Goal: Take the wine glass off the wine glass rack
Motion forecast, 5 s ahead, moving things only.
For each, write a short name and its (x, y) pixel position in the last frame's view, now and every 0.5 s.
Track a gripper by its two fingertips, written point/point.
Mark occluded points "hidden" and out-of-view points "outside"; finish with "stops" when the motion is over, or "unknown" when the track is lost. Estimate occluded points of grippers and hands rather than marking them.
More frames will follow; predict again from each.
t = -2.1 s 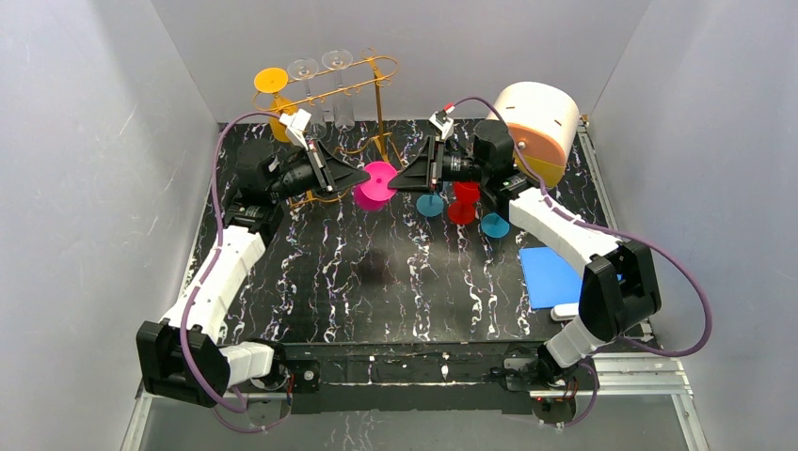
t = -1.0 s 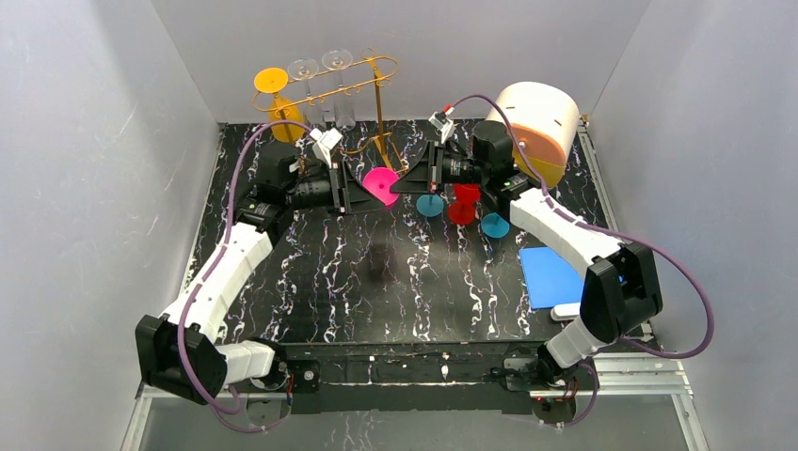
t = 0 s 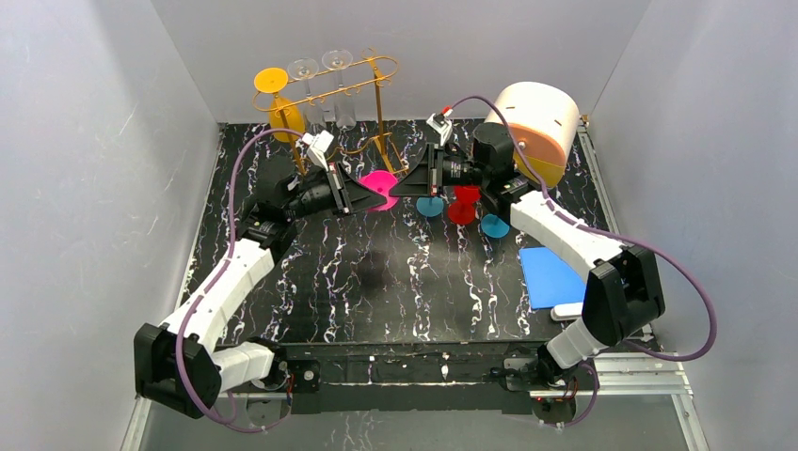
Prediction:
pink wine glass: (379, 189) (379, 189) (378, 189) (378, 189) (371, 186) (369, 191) (376, 225) (377, 232) (378, 238) stops
robot's left gripper: (387, 199)/(387, 199) (386, 205)/(389, 205) (387, 206)/(387, 206) (385, 205)/(387, 205) (387, 200)/(387, 200) (382, 209)/(382, 209) (374, 247)/(374, 247) (368, 277)/(368, 277) (366, 287)/(366, 287) stops
robot's right gripper: (390, 191)/(390, 191) (389, 193)/(389, 193) (389, 193)/(389, 193) (390, 191)/(390, 191) (390, 191)/(390, 191) (402, 184)/(404, 185) (421, 168)/(425, 170) (410, 163)/(414, 173) (396, 186)/(400, 191) (392, 197)/(397, 203) (384, 207)/(388, 211)

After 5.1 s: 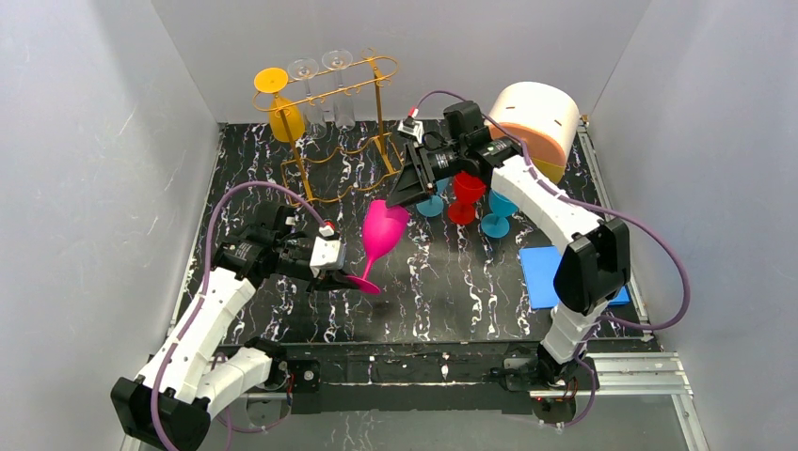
pink wine glass: (380, 238) (380, 237) (377, 234) (379, 234) (381, 233) (383, 230) (385, 227) (403, 223) (436, 222) (472, 222) (485, 223)
robot's left gripper: (361, 286)/(361, 286) (360, 286)/(360, 286) (357, 282)/(357, 282) (358, 281)/(358, 281) (359, 280)/(359, 280) (353, 260)/(355, 276) (343, 239)/(354, 279) (311, 205)/(342, 233) (256, 202)/(298, 201) (252, 204)/(294, 199) (247, 204)/(290, 199)
robot's right gripper: (385, 205)/(388, 208) (381, 211)/(386, 216) (380, 209)/(382, 213) (380, 211)/(381, 213) (382, 212)/(382, 212) (382, 211)/(382, 211) (381, 208)/(381, 208) (396, 205)/(397, 205) (437, 224)/(438, 223) (464, 214)/(465, 214) (471, 222)/(472, 222)

